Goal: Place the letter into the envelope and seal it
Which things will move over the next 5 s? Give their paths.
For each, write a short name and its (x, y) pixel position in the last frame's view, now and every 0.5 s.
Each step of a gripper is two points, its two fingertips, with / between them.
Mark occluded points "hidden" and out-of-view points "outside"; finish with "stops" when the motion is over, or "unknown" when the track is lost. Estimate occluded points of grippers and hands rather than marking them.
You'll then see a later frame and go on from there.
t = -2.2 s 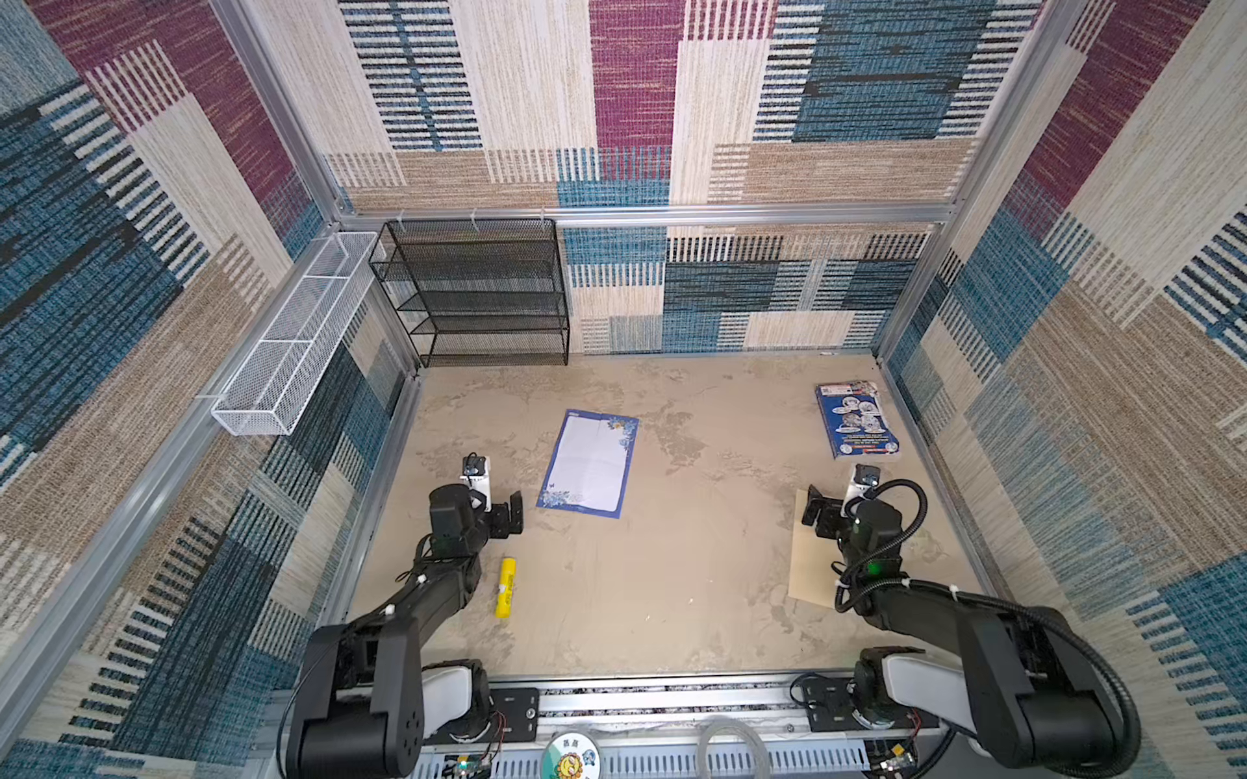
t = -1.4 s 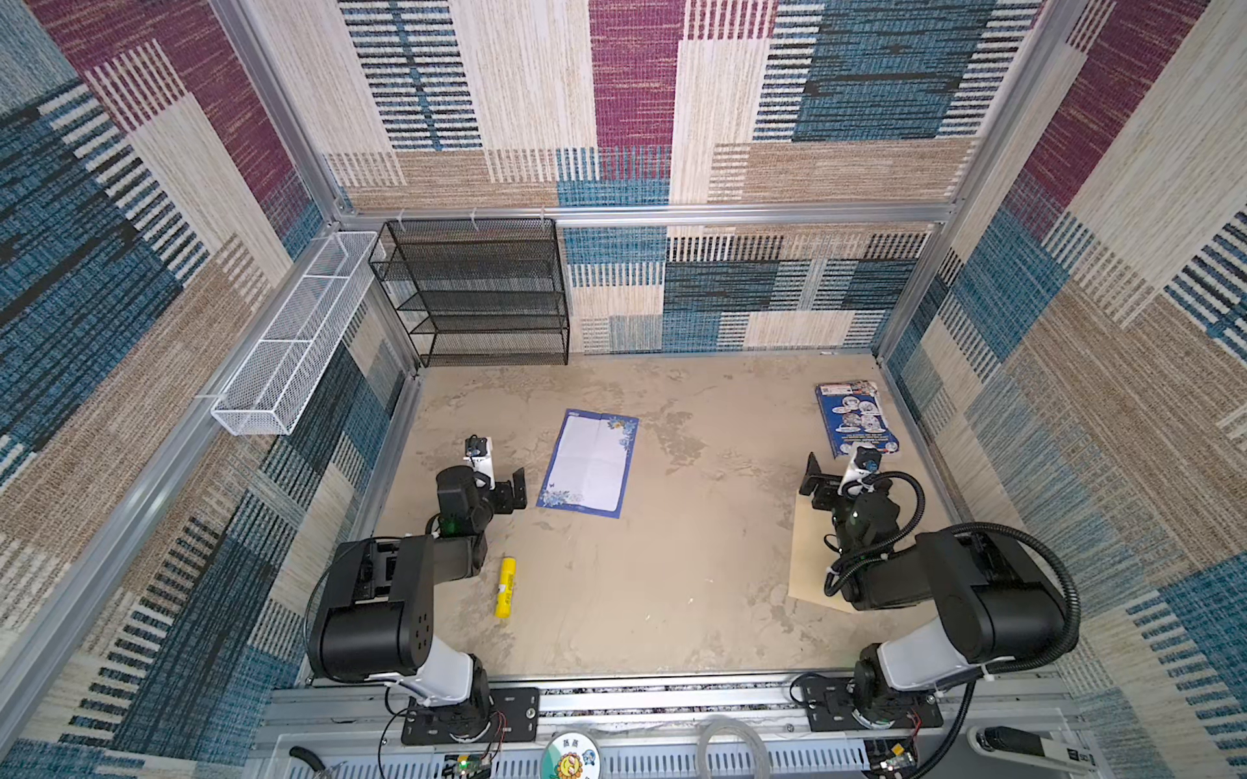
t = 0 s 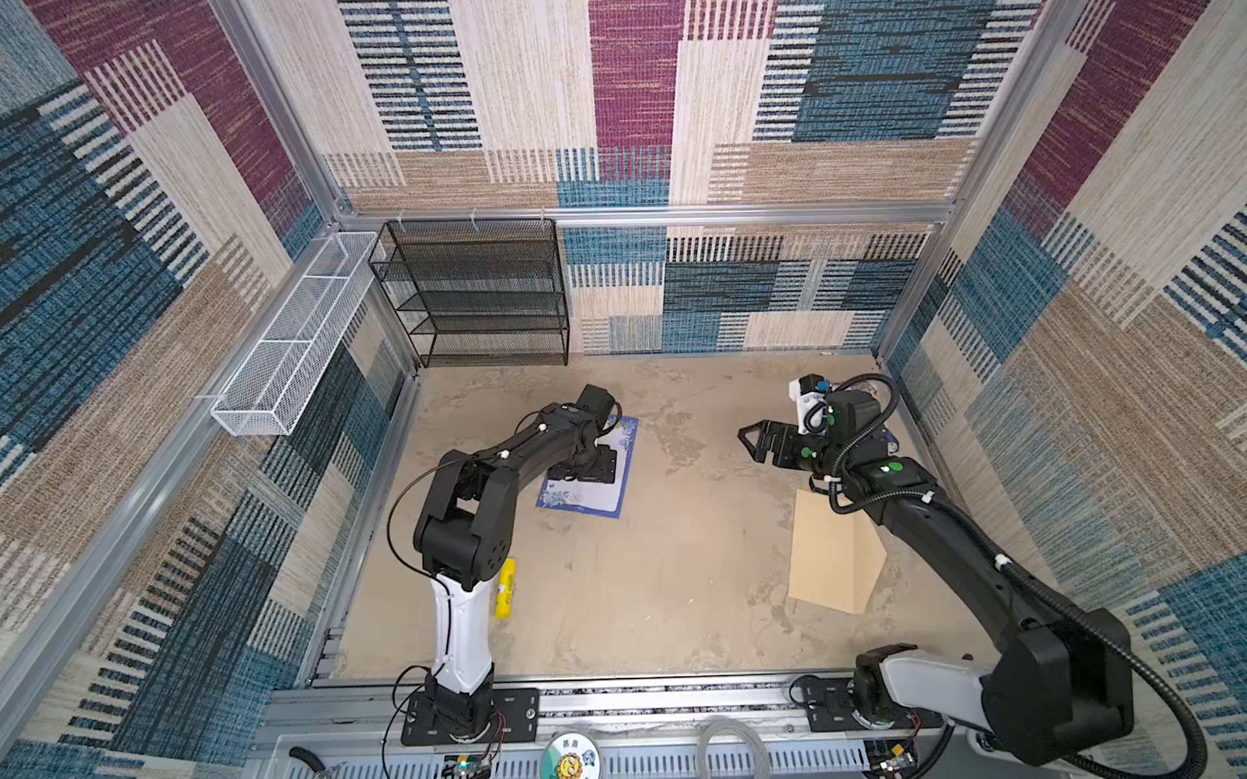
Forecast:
white letter with blue border: (588, 464) (635, 479) (674, 513) (682, 532) (680, 534) (669, 540) (657, 548) stops
robot's left gripper: (566, 475)/(605, 477) (589, 491)/(621, 499) (634, 531)/(657, 551) (630, 544)/(651, 567) (639, 535)/(667, 562) (603, 509)/(645, 521) (599, 550)/(615, 550) (592, 543)/(610, 542) (605, 529)/(624, 528) (622, 543)/(637, 543) (622, 549)/(634, 548)
robot's right gripper: (740, 432)/(778, 438) (756, 404)/(792, 415) (744, 450)/(773, 462) (718, 500)/(735, 512) (715, 494)/(723, 499) (709, 499)/(716, 504) (665, 520)/(672, 522) (646, 549)/(657, 554) (649, 553)/(659, 554) (650, 556)/(660, 556) (670, 569)/(681, 567)

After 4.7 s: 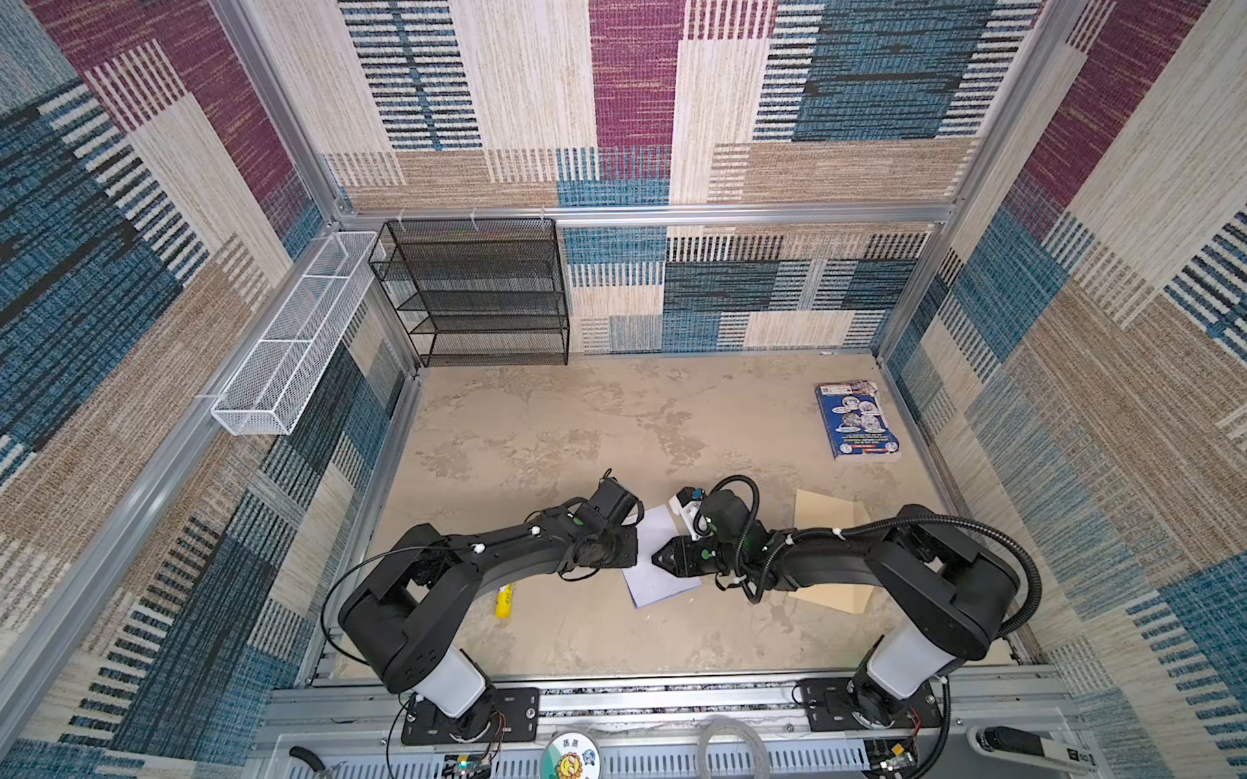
robot's left gripper: (620, 552)/(633, 552) (624, 549)/(636, 548) (662, 547)/(675, 546) (675, 569)/(681, 569) (679, 571)/(680, 572) (684, 572)/(686, 572) (671, 542)/(679, 542) (686, 530)/(687, 529) (673, 518)/(674, 517) (671, 504)/(672, 503) (686, 516)/(687, 516)
robot's right gripper: (655, 560)/(665, 560) (681, 573)/(688, 573) (693, 575)/(693, 575) (700, 568)/(701, 568) (700, 549)/(701, 549) (693, 532)/(694, 532) stops

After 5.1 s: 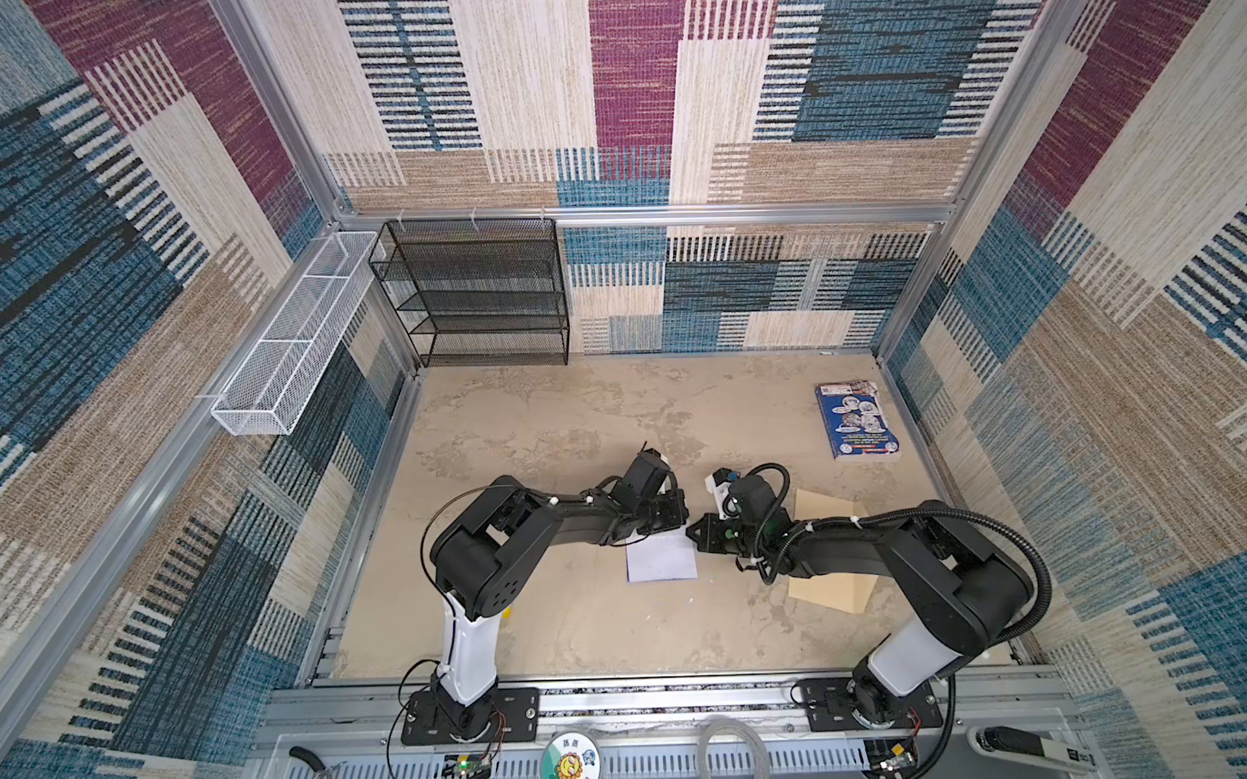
white letter with blue border: (661, 538) (661, 538) (659, 541) (656, 546) (655, 550) (653, 563) (652, 554) stops
robot's left gripper: (686, 513)/(687, 513) (669, 481)/(670, 481) (692, 509)/(695, 508) (691, 522)/(692, 522) (689, 523)/(690, 523) (676, 520)/(677, 519) (675, 535)/(676, 534) (674, 536)/(675, 536) (676, 536)/(676, 535) (679, 531)/(680, 531) (684, 517)/(696, 514)
robot's right gripper: (688, 533)/(689, 533) (689, 533)/(689, 533) (689, 534)/(690, 534) (689, 537)/(689, 537) (684, 549)/(685, 549) (683, 547)/(684, 547) (683, 548)/(684, 548) (682, 559)/(683, 559) (682, 579)/(683, 579) (687, 577)/(699, 576) (684, 541)/(707, 534)

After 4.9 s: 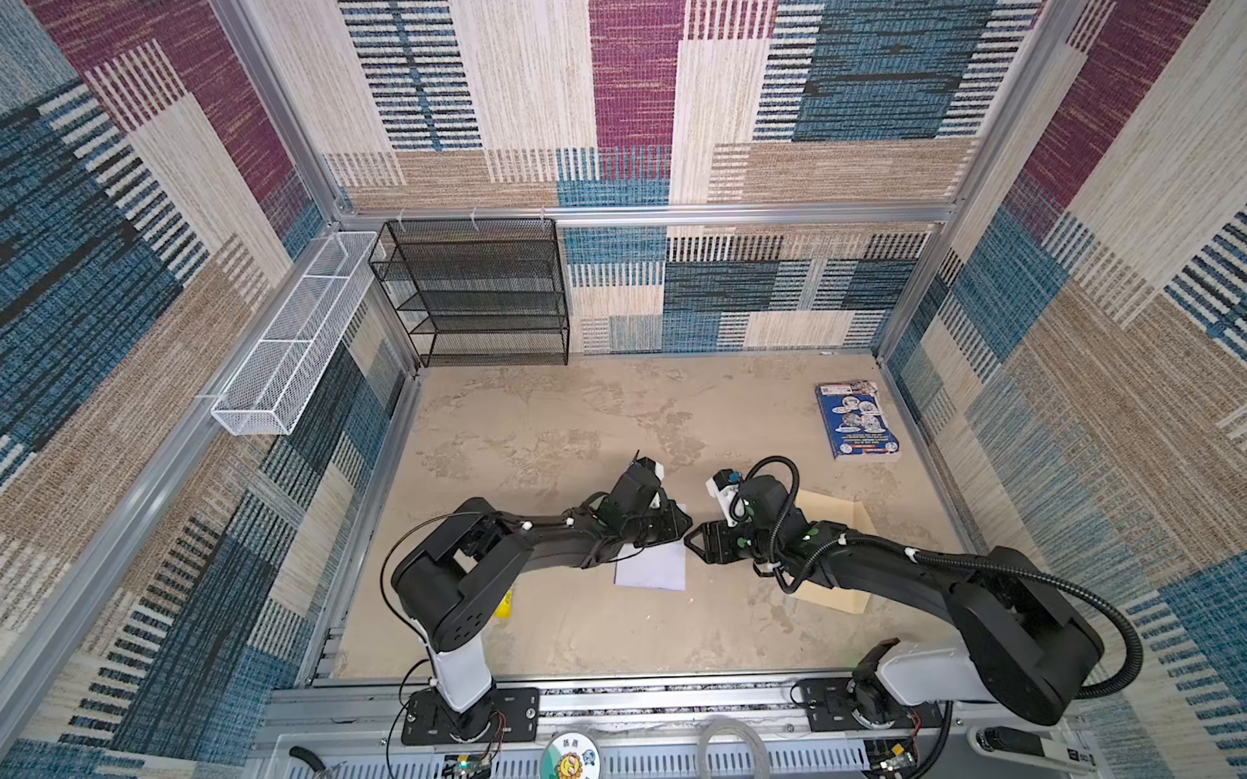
white letter with blue border: (651, 545) (651, 545) (651, 545) (648, 556) (645, 567) (637, 573) (625, 576) (627, 572) (634, 521) (652, 527) (654, 539)
robot's left gripper: (685, 524)/(693, 522) (631, 525)/(651, 520) (582, 556)/(603, 550) (573, 560)/(593, 553) (580, 558)/(598, 552) (591, 569)/(605, 564) (584, 565)/(599, 560) (575, 557)/(591, 552) (582, 506)/(600, 507) (608, 504)/(623, 519) (626, 542)/(631, 559)
robot's right gripper: (685, 541)/(708, 536) (678, 538)/(700, 525) (645, 545)/(662, 522) (640, 554)/(654, 529) (643, 569)/(653, 549) (638, 582)/(650, 554) (622, 577)/(629, 562) (633, 563)/(634, 562) (636, 517)/(636, 516) (651, 521)/(651, 519) (653, 535)/(653, 533)

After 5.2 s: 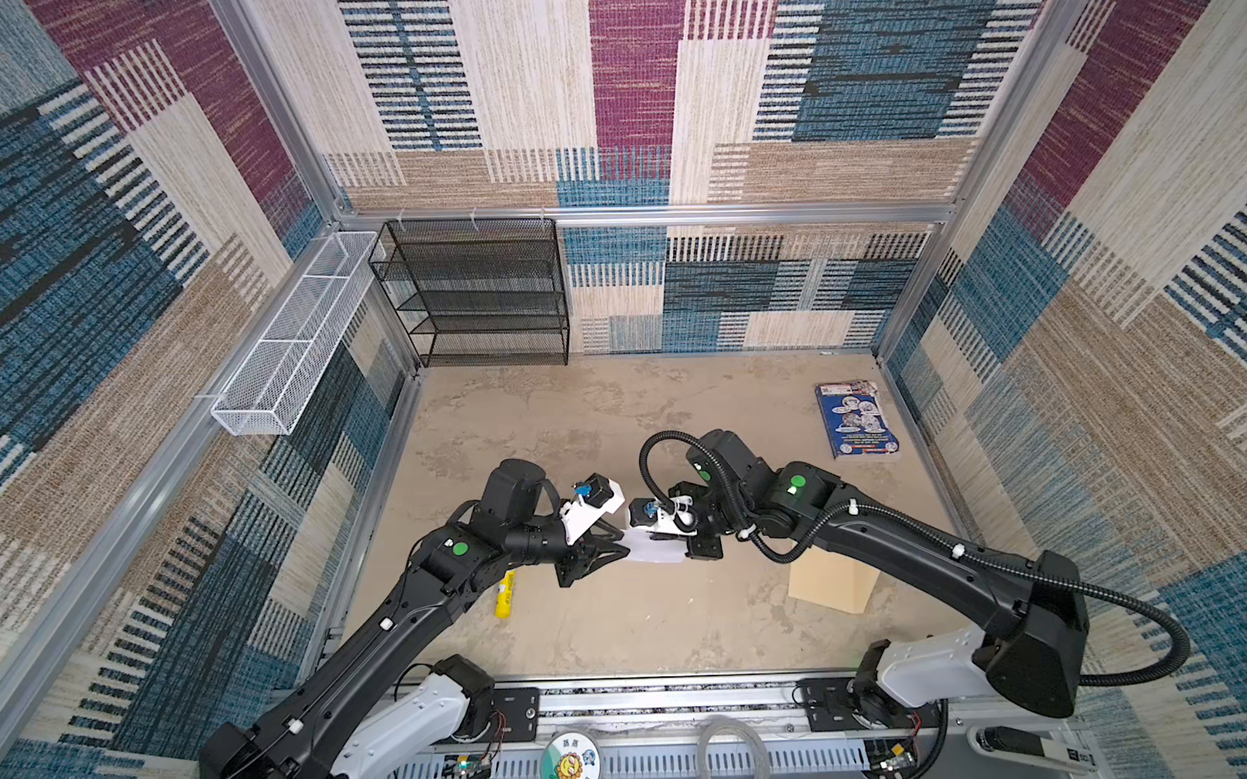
white letter with blue border: (653, 543) (647, 551) (647, 547) (642, 551) (639, 554) (639, 556) (635, 556) (628, 555) (622, 536) (628, 514) (648, 496)
robot's left gripper: (622, 536)/(628, 553) (613, 529)/(623, 551) (628, 550)/(629, 552) (617, 542)/(618, 544) (615, 540)/(616, 542) (615, 543)/(616, 544) (615, 543)/(615, 544) (604, 532)/(605, 533) (592, 519)/(593, 520) (605, 509)/(606, 511) (613, 486)/(614, 486)
robot's right gripper: (653, 537)/(653, 536) (654, 543)/(653, 541) (653, 546)/(653, 545) (654, 553)/(653, 518) (638, 548)/(638, 511) (625, 550)/(625, 527) (625, 547)/(625, 540) (641, 542)/(641, 536) (663, 540)/(664, 531) (686, 501)/(706, 469) (698, 517)/(711, 501)

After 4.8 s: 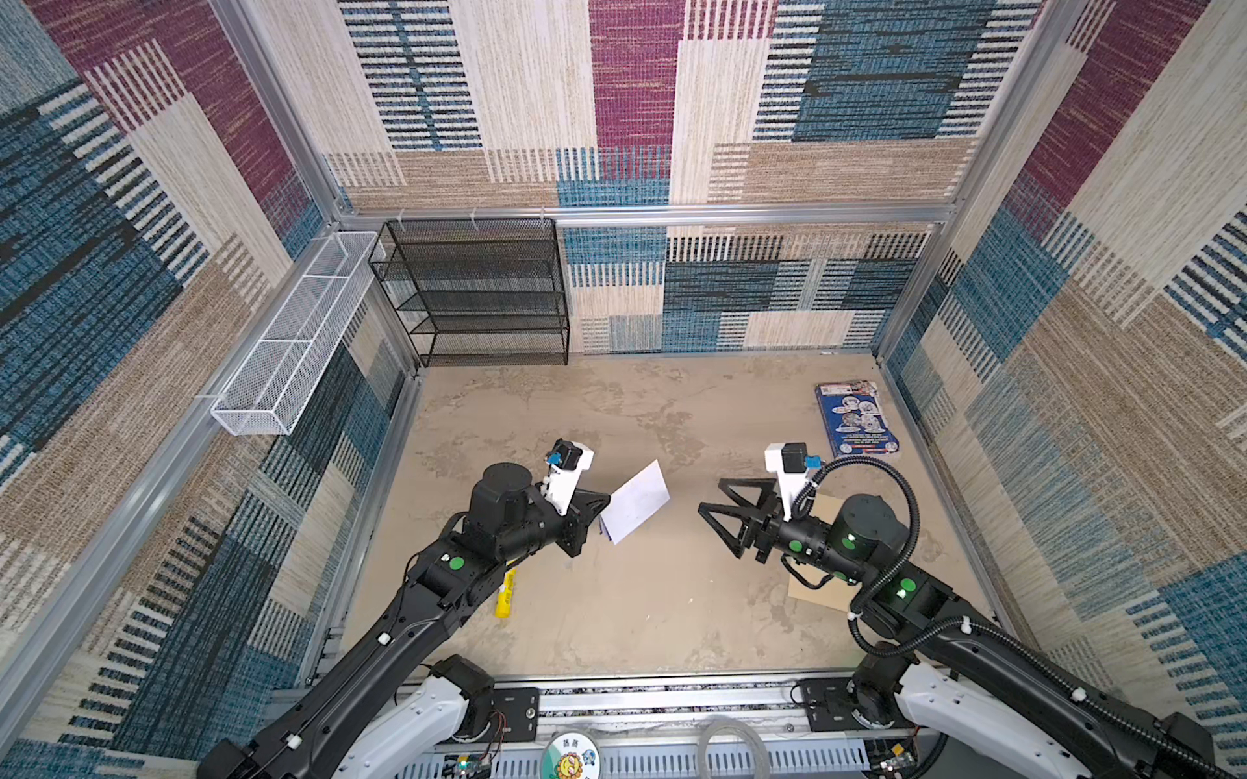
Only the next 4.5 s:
white letter with blue border: (633, 502) (664, 489) (681, 476) (691, 471) (705, 469) (720, 469) (735, 469) (765, 485) (799, 506) (832, 526)
robot's left gripper: (608, 499)/(609, 500) (627, 486)/(628, 487) (644, 482)/(645, 482) (649, 476)/(650, 476) (654, 480)/(654, 481) (631, 479)/(655, 481) (608, 482)/(655, 489) (595, 485)/(645, 500) (598, 493)/(647, 510) (602, 496)/(650, 514)
robot's right gripper: (700, 506)/(719, 484) (691, 513)/(696, 499) (682, 505)/(684, 492) (682, 508)/(682, 497) (688, 496)/(686, 489) (695, 487)/(695, 486) (723, 480)/(723, 480) (777, 483)/(778, 484) (816, 502)/(817, 502) (822, 531)/(823, 532)

